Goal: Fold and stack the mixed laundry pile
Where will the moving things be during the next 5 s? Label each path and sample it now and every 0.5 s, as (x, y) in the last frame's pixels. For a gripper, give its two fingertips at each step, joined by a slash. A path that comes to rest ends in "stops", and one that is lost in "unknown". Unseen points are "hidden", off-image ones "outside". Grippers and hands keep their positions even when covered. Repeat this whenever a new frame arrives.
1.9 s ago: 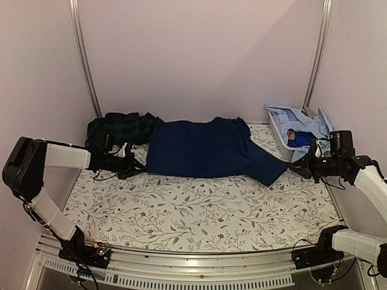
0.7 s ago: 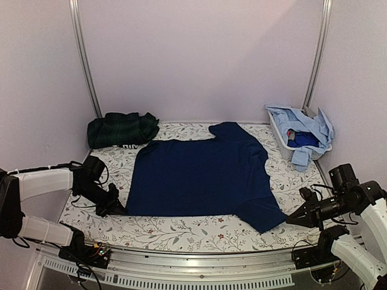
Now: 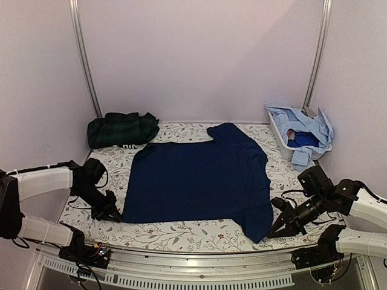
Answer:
navy blue T-shirt: (201, 182) (201, 184) (201, 184) (201, 184) (201, 184) (203, 184) (206, 184) (206, 184) (206, 189) (205, 193) (205, 194)
robot's left gripper: (121, 221)/(123, 219) (118, 201)/(132, 189) (123, 180)/(137, 169) (124, 180)/(137, 170) (125, 190)/(136, 182) (125, 197)/(130, 193) (116, 194)/(126, 188) (137, 199)/(146, 195) (133, 211)/(142, 206) (122, 200)/(138, 193) (137, 154)/(154, 151)
robot's right gripper: (268, 236)/(268, 236) (257, 193)/(266, 202) (272, 170)/(280, 175) (270, 180)/(278, 183) (267, 184)/(270, 184) (280, 187)/(280, 187) (281, 180)/(290, 182) (262, 182)/(269, 184) (264, 204)/(272, 207) (263, 206)/(274, 210) (250, 128)/(258, 132)

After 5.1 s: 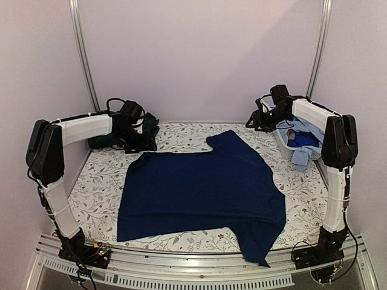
robot's left gripper: (139, 151)/(157, 149) (140, 150)/(156, 154) (120, 150)/(135, 154) (121, 141)/(134, 140) (128, 142)/(140, 139) (128, 144)/(140, 142) (132, 149)/(142, 149) (135, 147)/(143, 148) (143, 148)/(143, 148) (142, 145)/(142, 145) (138, 142)/(138, 142)
robot's right gripper: (246, 126)/(255, 129) (230, 139)/(237, 141) (230, 148)/(237, 151) (242, 134)/(248, 138) (245, 131)/(252, 133) (240, 137)/(246, 137) (242, 137)/(242, 137) (242, 137)/(242, 137) (243, 137)/(243, 137) (244, 126)/(244, 126) (248, 130)/(248, 130)

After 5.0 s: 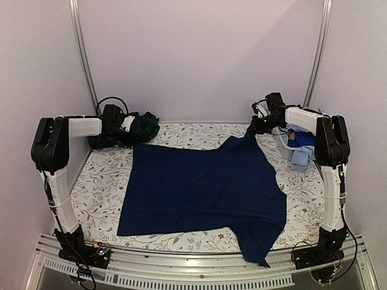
navy blue T-shirt: (207, 191) (206, 193) (206, 196) (206, 199) stops
robot's left gripper: (138, 143)/(138, 143) (137, 154)/(137, 154) (134, 167)/(134, 168) (133, 166)/(133, 166) (133, 167)/(133, 167) (132, 166)/(132, 166) (133, 171)/(133, 171) (129, 170)/(136, 176) (138, 123)/(155, 128) (187, 132)/(200, 138) (180, 136)/(194, 142)
robot's right gripper: (248, 130)/(249, 130) (253, 139)/(253, 139) (257, 163)/(257, 163) (258, 154)/(258, 154) (258, 175)/(259, 175) (261, 168)/(261, 168) (265, 171)/(265, 171) (263, 175)/(270, 176) (260, 147)/(268, 149) (246, 153)/(253, 156) (240, 163)/(246, 165)

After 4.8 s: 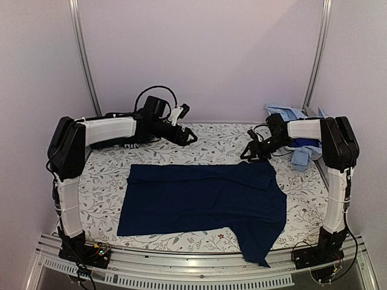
robot's left gripper: (182, 134)/(196, 139) (178, 137)/(192, 143) (169, 140)/(183, 147) (161, 141)/(176, 148) (161, 141)/(176, 148) (160, 141)/(176, 149) (157, 144)/(172, 152) (149, 151)/(165, 158) (127, 159)/(145, 156) (116, 164)/(130, 157) (125, 170)/(134, 164)
robot's right gripper: (241, 158)/(248, 161) (242, 164)/(243, 165) (232, 177)/(232, 177) (231, 176)/(236, 177) (243, 170)/(250, 171) (243, 179)/(248, 180) (251, 188)/(252, 188) (257, 206)/(261, 207) (263, 157)/(271, 160) (263, 164)/(270, 166) (264, 163)/(265, 164)

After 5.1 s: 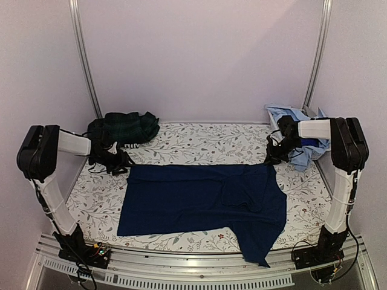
navy blue T-shirt: (206, 202) (206, 202) (205, 198) (204, 185) stops
robot's left gripper: (127, 170)/(135, 165) (131, 169)/(131, 169) (132, 164)/(132, 164) (129, 152)/(133, 149) (111, 148)/(122, 140) (119, 180)/(129, 172) (115, 200)/(125, 190) (115, 203)/(125, 194) (115, 211)/(124, 202) (120, 214)/(126, 208) (125, 209)/(125, 209)
robot's right gripper: (265, 164)/(265, 164) (269, 163)/(269, 163) (266, 159)/(266, 159) (258, 140)/(264, 143) (257, 126)/(264, 130) (255, 179)/(263, 182) (266, 223)/(274, 226) (261, 226)/(268, 228) (268, 224)/(268, 224) (267, 213)/(267, 213) (270, 210)/(270, 210)

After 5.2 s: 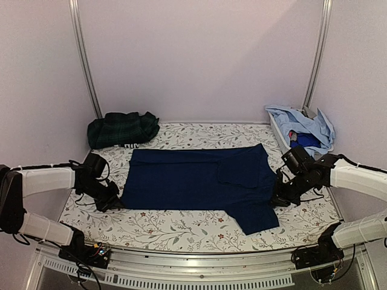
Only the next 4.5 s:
navy blue T-shirt: (204, 182) (205, 177) (205, 172) (205, 170) stops
robot's left gripper: (124, 206)/(124, 206) (123, 188)/(123, 188) (126, 175)/(126, 175) (129, 171)/(129, 171) (130, 173)/(130, 173) (130, 174)/(130, 174) (134, 149)/(145, 143) (212, 172)/(221, 174) (198, 168)/(208, 171) (237, 178)/(243, 188)
robot's right gripper: (269, 203)/(269, 203) (272, 185)/(272, 185) (269, 171)/(269, 171) (267, 166)/(267, 166) (263, 166)/(263, 166) (261, 164)/(261, 164) (265, 152)/(272, 156) (273, 170)/(280, 175) (269, 173)/(273, 175) (269, 170)/(269, 170)

